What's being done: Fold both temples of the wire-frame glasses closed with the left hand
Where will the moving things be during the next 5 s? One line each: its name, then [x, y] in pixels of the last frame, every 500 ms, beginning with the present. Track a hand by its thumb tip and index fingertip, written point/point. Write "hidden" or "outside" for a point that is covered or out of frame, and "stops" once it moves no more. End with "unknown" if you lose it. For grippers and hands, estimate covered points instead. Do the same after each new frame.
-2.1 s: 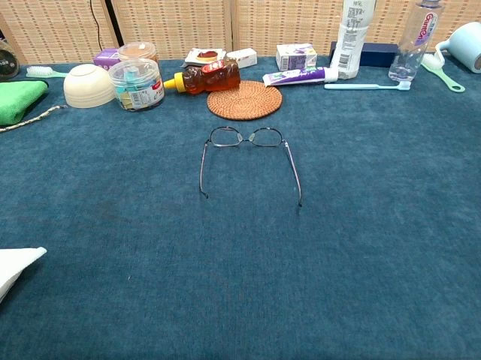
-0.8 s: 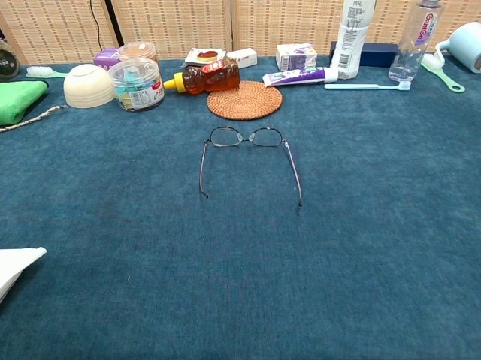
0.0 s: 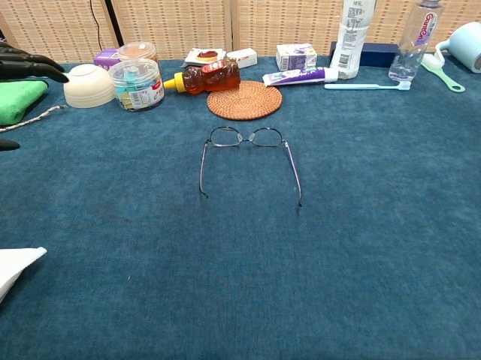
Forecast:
five-fingered robot hand: [19, 146]/[68, 81] [88, 152]/[133, 97] [140, 155]/[184, 105] [181, 161]/[224, 115] [205, 168]/[248, 123] [203, 164]/[246, 121] [203, 163]/[247, 121] [208, 166]/[253, 126] [206, 168]/[249, 131] [203, 163]/[238, 137] [201, 159]/[227, 140]

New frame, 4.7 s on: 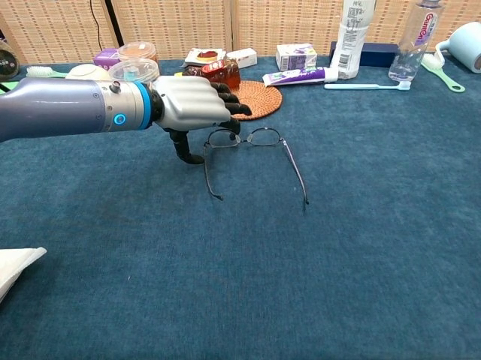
wire-frame glasses: [251, 153] [242, 155] [232, 159] [229, 161] [228, 163] [228, 163] [228, 163] [228, 162] [226, 158] [221, 154] [219, 154]
five-fingered robot hand: [203, 160]/[232, 139] [199, 158]/[224, 141] [195, 156]/[211, 143] [192, 157]/[229, 133] [183, 150]/[233, 116] [157, 146]/[201, 114] [135, 161]/[167, 140] [145, 171]/[176, 151] [176, 165]/[207, 139] [183, 158]/[221, 124] [197, 163]/[234, 121]

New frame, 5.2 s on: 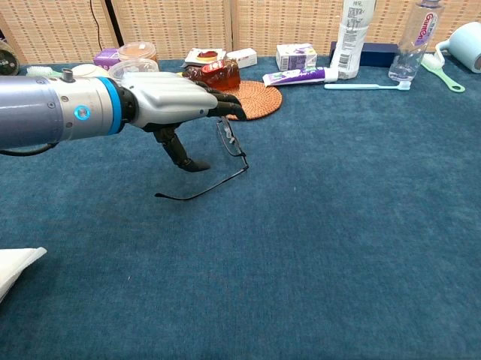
wire-frame glasses: [219, 154] [219, 154] [219, 154] [219, 153] [217, 152] [213, 151] [202, 156] [197, 165] [194, 172] [191, 169] [191, 169]
five-fingered robot hand: [209, 166]/[244, 120] [226, 177]/[256, 132] [228, 179]/[255, 134] [225, 183]/[250, 137] [223, 183]/[245, 139] [223, 180]/[237, 145] [221, 178]/[222, 155] [214, 178]/[214, 163] [213, 180]/[210, 168] [209, 170]/[215, 156] [213, 148]/[219, 135]

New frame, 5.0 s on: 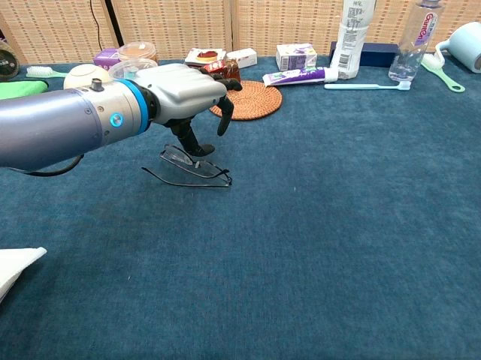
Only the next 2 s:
five-fingered robot hand: [213, 148]/[219, 135] [209, 161]/[216, 148] [191, 176]/[201, 160] [180, 160]/[196, 139] [101, 130]/[135, 69]

